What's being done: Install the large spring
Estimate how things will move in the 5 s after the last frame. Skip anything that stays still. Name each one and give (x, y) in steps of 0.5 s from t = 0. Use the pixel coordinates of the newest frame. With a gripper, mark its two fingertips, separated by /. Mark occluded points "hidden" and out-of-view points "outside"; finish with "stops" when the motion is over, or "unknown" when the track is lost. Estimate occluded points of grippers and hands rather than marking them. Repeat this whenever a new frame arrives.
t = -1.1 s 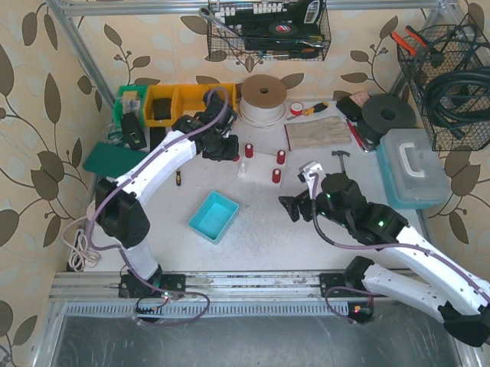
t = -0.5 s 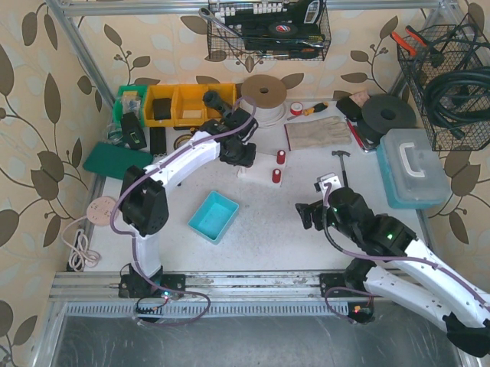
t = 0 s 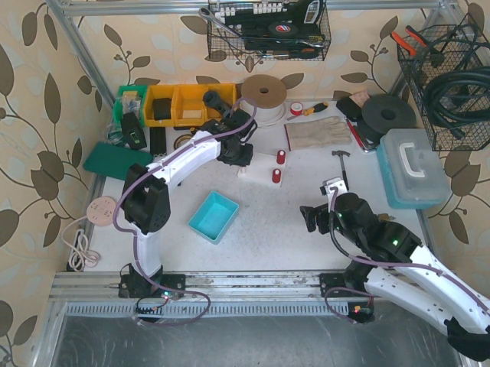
robot's left gripper: (238, 160)/(246, 161) (238, 162)/(246, 164) (233, 163)/(250, 166) (197, 140)/(221, 145) (135, 167)/(159, 166) (135, 188)/(158, 185) (138, 178)/(160, 175) stops
robot's right gripper: (302, 208)/(331, 198) (302, 208)/(332, 198) (301, 209)/(331, 198) (299, 189)/(331, 181) (326, 174)/(356, 174) (330, 177)/(360, 176) (331, 163)/(360, 163) stops

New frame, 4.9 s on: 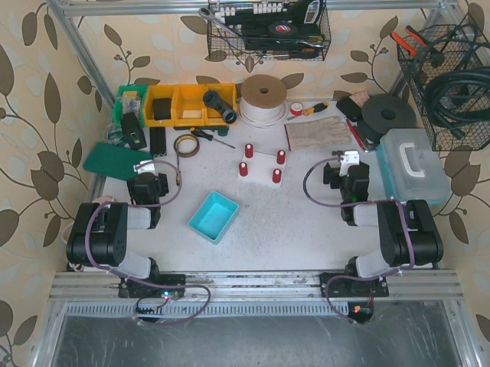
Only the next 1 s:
robot's left gripper: (135, 178)/(158, 175) (146, 175)/(169, 175) (140, 176)/(163, 174)

